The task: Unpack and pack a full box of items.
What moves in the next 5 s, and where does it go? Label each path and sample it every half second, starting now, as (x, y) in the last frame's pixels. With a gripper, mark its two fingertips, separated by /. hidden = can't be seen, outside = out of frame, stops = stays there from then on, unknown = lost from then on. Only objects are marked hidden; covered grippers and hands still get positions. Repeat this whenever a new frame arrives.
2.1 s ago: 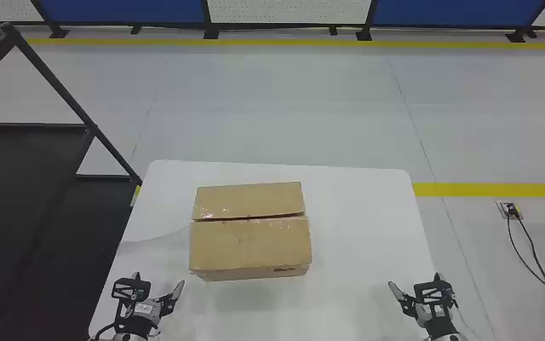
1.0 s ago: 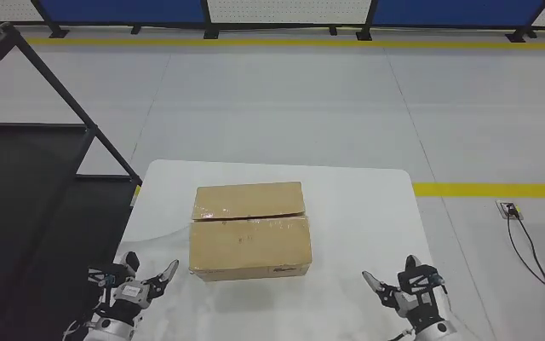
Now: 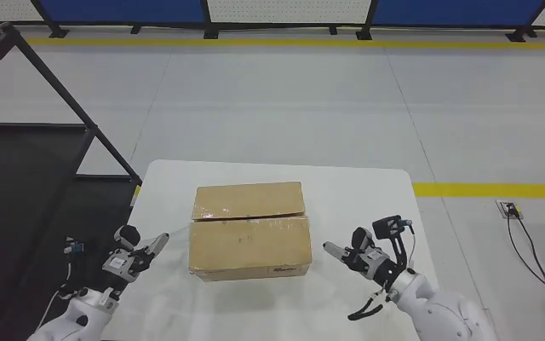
brown cardboard box: (250, 232) (250, 232) (250, 232) (250, 233) (250, 237) (250, 246) (250, 246) (250, 246) (248, 248) stops
robot's left gripper: (129, 228)/(168, 236) (132, 228)/(167, 238) (145, 224)/(169, 230) (148, 223)/(172, 231) (180, 237)/(198, 258) (200, 275)/(208, 303) (207, 285)/(213, 309) (204, 276)/(214, 295) (200, 270)/(210, 286) (193, 262)/(204, 276) (193, 261)/(203, 275)
robot's right gripper: (323, 247)/(357, 234) (320, 238)/(350, 228) (297, 222)/(314, 214) (302, 251)/(301, 230) (308, 297)/(301, 258) (305, 298)/(305, 267) (318, 262)/(321, 242) (302, 269)/(315, 251) (303, 289)/(309, 262) (309, 291)/(307, 265) (317, 264)/(312, 250)

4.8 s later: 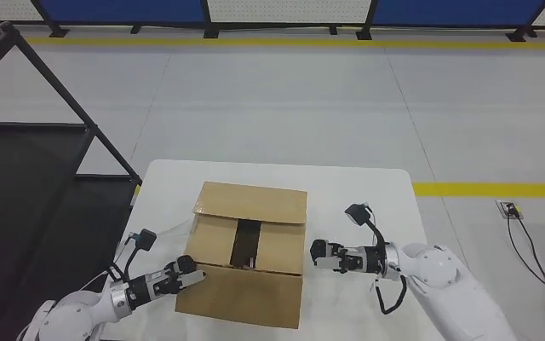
robot's left gripper: (193, 261)/(203, 275) (198, 264)/(207, 280) (201, 276)/(209, 295) (202, 279)/(208, 299) (201, 280)/(207, 301) (202, 280)/(207, 301) (204, 283)/(211, 303) (207, 285)/(214, 307) (209, 286)/(216, 308) (193, 268)/(195, 290) (156, 252)/(161, 252)
robot's right gripper: (317, 264)/(312, 250) (308, 241)/(301, 244) (294, 218)/(294, 234) (289, 188)/(290, 201) (287, 169)/(290, 182) (287, 169)/(290, 182) (277, 152)/(294, 173) (279, 158)/(302, 179) (280, 160)/(305, 182) (267, 146)/(286, 165) (238, 204)/(265, 202)

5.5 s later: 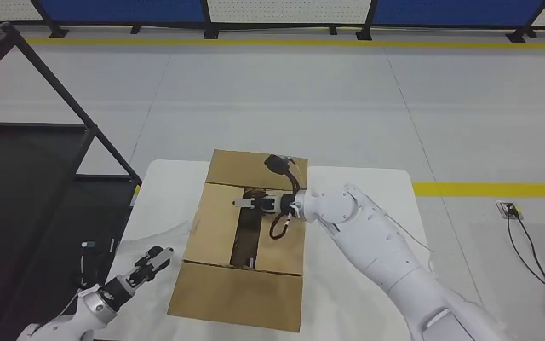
robot's left gripper: (163, 252)/(170, 250) (178, 256)/(189, 255) (186, 264)/(196, 267) (172, 260)/(183, 268) (159, 249)/(191, 263) (153, 240)/(187, 246) (129, 252)/(160, 249) (133, 266)/(165, 257) (127, 264)/(158, 254) (108, 248)/(134, 245) (131, 232)/(137, 255)
robot's right gripper: (234, 203)/(261, 205) (229, 201)/(255, 211) (219, 210)/(244, 219) (209, 198)/(227, 210) (187, 195)/(207, 201) (182, 205)/(200, 207) (210, 191)/(221, 193) (227, 186)/(235, 189) (229, 188)/(237, 191) (233, 196)/(242, 195) (255, 213)/(252, 200)

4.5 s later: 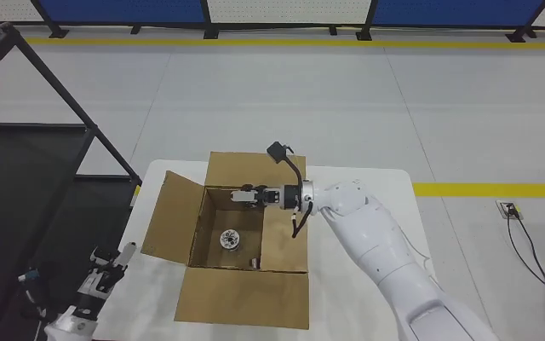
robot's left gripper: (108, 248)/(134, 245) (131, 232)/(137, 255) (214, 224)/(236, 239) (231, 221)/(255, 229) (222, 223)/(242, 217) (218, 229)/(231, 220) (241, 230)/(256, 224) (261, 232)/(281, 226) (267, 221)/(280, 217) (295, 217)/(313, 216) (322, 224)/(349, 223)
robot's right gripper: (233, 196)/(242, 195) (255, 213)/(252, 200) (325, 224)/(310, 207) (340, 222)/(324, 208) (342, 224)/(325, 211) (340, 230)/(324, 217) (344, 237)/(326, 221) (361, 244)/(340, 226) (365, 242)/(343, 223) (404, 241)/(374, 219) (456, 247)/(418, 225)

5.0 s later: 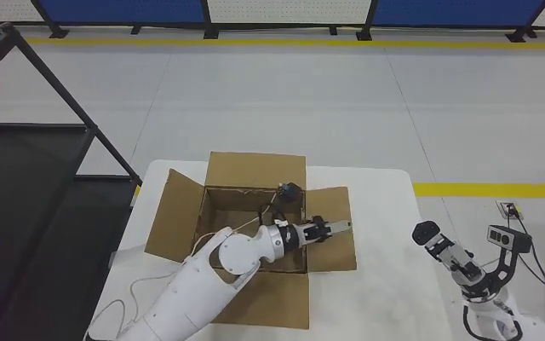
small clear bottle with white cap: hidden hidden (282, 234) (282, 234) (282, 234) hidden hidden hidden hidden hidden (282, 209)
robot's left gripper: (322, 224)/(349, 223) (324, 229)/(358, 225) (319, 209)/(345, 204) (198, 204)/(203, 207) (111, 241)/(80, 246) (117, 241)/(91, 244) (116, 250)/(76, 253) stops
robot's right gripper: (456, 247)/(418, 225) (457, 239)/(419, 221) (450, 235)/(415, 216) (339, 222)/(343, 201) (266, 229)/(291, 203) (257, 245)/(288, 209) (260, 247)/(287, 204) (262, 245)/(288, 207) (266, 251)/(290, 216) (274, 232)/(280, 225) (267, 206)/(275, 198)

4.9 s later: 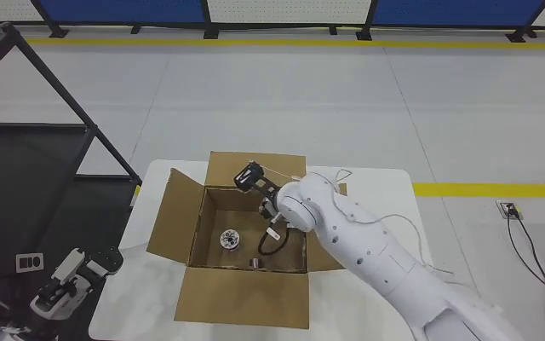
small clear bottle with white cap: (267, 211) (340, 205) (393, 227) (393, 234) (393, 238) (393, 238) hidden (393, 238) stops
robot's left gripper: (116, 250)/(76, 253) (116, 250)/(76, 253) (116, 250)/(76, 253) (116, 250)/(76, 253) (116, 250)/(76, 253) (116, 250)/(76, 253) (95, 248)/(49, 249) (87, 250)/(41, 250) (87, 250)/(41, 250) (104, 253)/(67, 251) (101, 255)/(63, 253)
robot's right gripper: (263, 208)/(270, 201) (337, 202)/(349, 200) (392, 224)/(403, 227) (392, 232)/(403, 234) (385, 233)/(401, 235) (381, 216)/(425, 223) (296, 205)/(354, 180) (234, 239)/(265, 196) (223, 247)/(254, 209) (220, 247)/(254, 211) (217, 257)/(248, 221)

